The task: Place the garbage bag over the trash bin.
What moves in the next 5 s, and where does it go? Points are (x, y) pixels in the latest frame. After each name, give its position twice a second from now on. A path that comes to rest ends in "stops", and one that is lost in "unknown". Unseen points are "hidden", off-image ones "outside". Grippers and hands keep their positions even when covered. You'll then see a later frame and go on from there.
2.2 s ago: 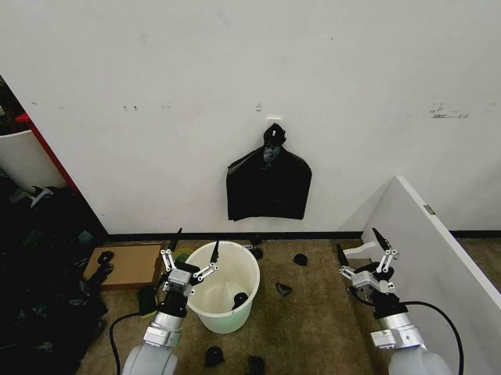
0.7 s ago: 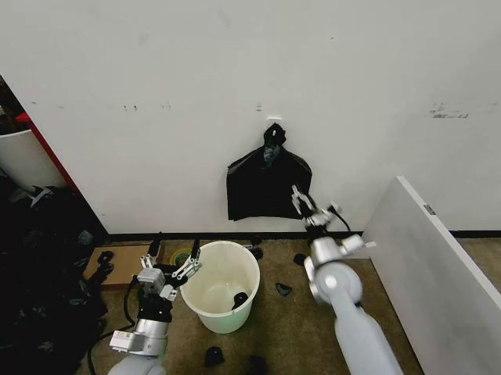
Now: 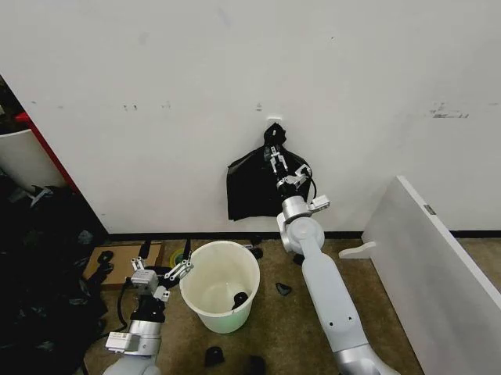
black garbage bag: (268, 180) (268, 180) (267, 180) (266, 183) (267, 190) (266, 197) (269, 197) (272, 193) (271, 190) stops
robot's left gripper: (168, 244) (169, 244) (171, 245) (172, 245) (172, 241) (170, 235) (168, 232) (170, 230) (172, 231) (167, 230) (168, 228)
robot's right gripper: (275, 154) (270, 154) (269, 155) (262, 185) (253, 229) (258, 270) (259, 273) (279, 242) (299, 238) (278, 215) (287, 216)

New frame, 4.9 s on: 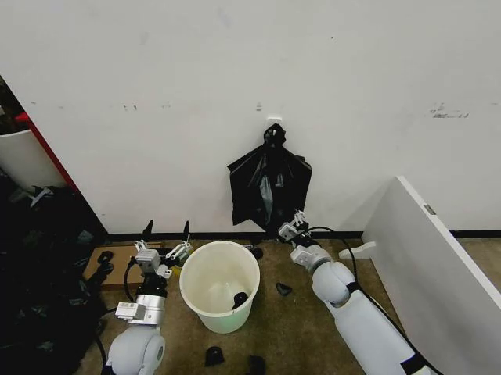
black garbage bag: (270, 187) (271, 188) (273, 192) (263, 195) (268, 193) (273, 192) (275, 193) (275, 194) (269, 196) (262, 211) (231, 218)
robot's left gripper: (168, 228) (169, 228) (181, 210) (213, 199) (240, 201) (241, 203) (247, 200) (246, 201) (232, 198) (223, 201) (168, 199)
robot's right gripper: (285, 216) (290, 214) (280, 208) (264, 210) (268, 208) (268, 208) (266, 208) (265, 209) (273, 213) (281, 248) (264, 262)

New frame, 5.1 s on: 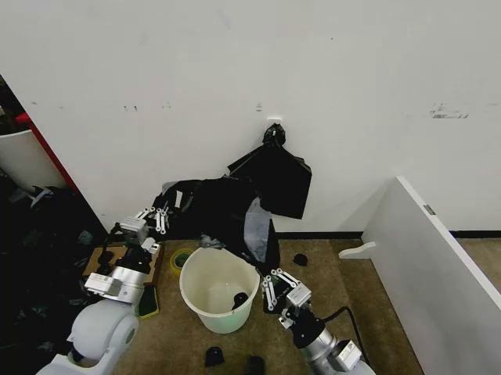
black garbage bag: (223, 220) (222, 230) (227, 256) (224, 263) (227, 263) (231, 260) (222, 263) (215, 274) (211, 288) (213, 286) (212, 295)
robot's left gripper: (163, 195) (165, 195) (200, 234) (194, 262) (202, 257) (200, 258) (182, 265) (164, 260) (164, 286) (158, 289) (161, 294)
robot's right gripper: (259, 261) (244, 263) (240, 270) (249, 285) (252, 282) (244, 284) (239, 287) (245, 306) (245, 326) (255, 314) (257, 330)

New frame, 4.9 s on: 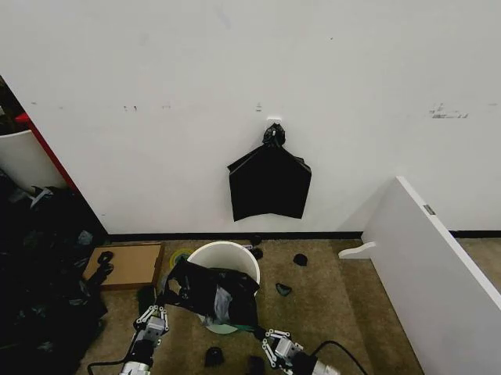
robot's left gripper: (161, 294) (162, 291) (165, 294) (171, 294) (157, 276) (173, 299) (163, 308) (146, 307) (128, 300) (109, 264) (109, 266)
robot's right gripper: (255, 331) (264, 309) (262, 319) (267, 339) (272, 345) (260, 329) (255, 304) (255, 295) (261, 283) (264, 248) (247, 242)

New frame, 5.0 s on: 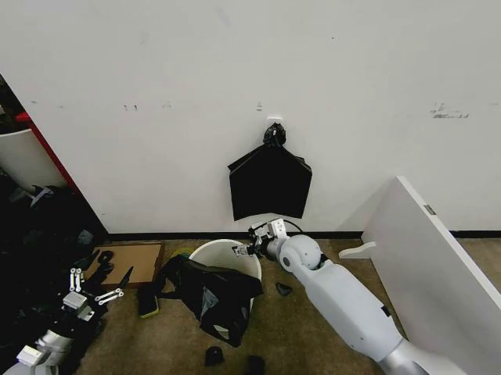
black garbage bag: (212, 296) (214, 292) (215, 288) (235, 267) (241, 277) (236, 278) (236, 278) (236, 278) (238, 278) (243, 277) (243, 278)
white plastic trash bin: (224, 284) (227, 282) (230, 279) (257, 272) (261, 285) (258, 288) stops
robot's left gripper: (109, 266) (112, 264) (107, 265) (118, 263) (127, 262) (127, 263) (130, 264) (129, 267) (132, 266) (155, 264) (177, 255)
robot's right gripper: (247, 242) (248, 251) (257, 258) (287, 273) (294, 296) (300, 283) (248, 260) (241, 257) (251, 257) (263, 263) (267, 271)

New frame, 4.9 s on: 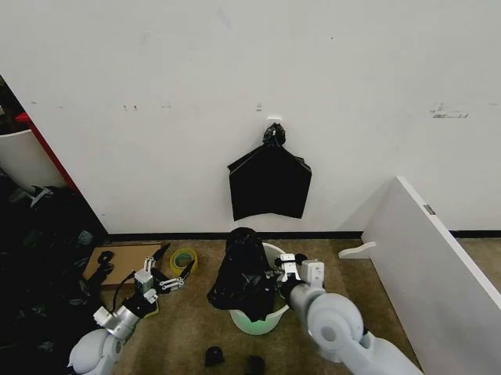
black garbage bag: (243, 277) (243, 278) (241, 279) (239, 280) (237, 281) (231, 277) (231, 272) (239, 264) (245, 257) (244, 254) (242, 250)
white plastic trash bin: (258, 288) (258, 288) (258, 288) (258, 288) (258, 288) (244, 287) (237, 285) (239, 282) (240, 278) (237, 272) (234, 265)
robot's left gripper: (176, 257) (197, 250) (222, 260) (231, 274) (222, 274) (212, 276) (198, 271) (203, 260) (208, 250) (205, 243) (198, 238)
robot's right gripper: (266, 270) (265, 279) (264, 283) (260, 284) (255, 285) (254, 282) (260, 247) (291, 253) (285, 260) (280, 265) (295, 257)

